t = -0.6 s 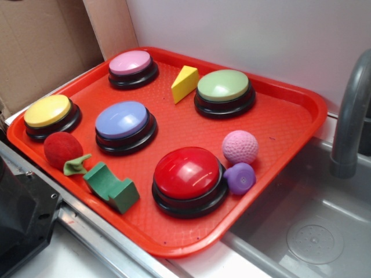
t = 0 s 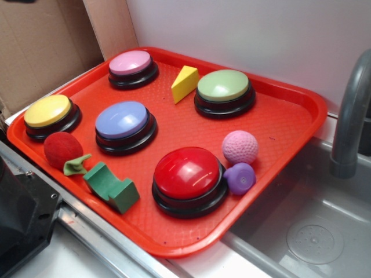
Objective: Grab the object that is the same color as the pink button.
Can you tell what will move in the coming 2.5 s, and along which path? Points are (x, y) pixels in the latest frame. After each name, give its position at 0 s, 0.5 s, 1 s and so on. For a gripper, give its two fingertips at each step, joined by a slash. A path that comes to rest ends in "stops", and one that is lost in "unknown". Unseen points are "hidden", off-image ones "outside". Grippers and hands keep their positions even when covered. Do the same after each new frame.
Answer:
robot's right gripper: (4, 1)/(36, 6) (102, 45)/(158, 42) (189, 109)/(245, 107) (224, 137)/(278, 142) (231, 148)/(277, 155) (233, 149)/(264, 154)

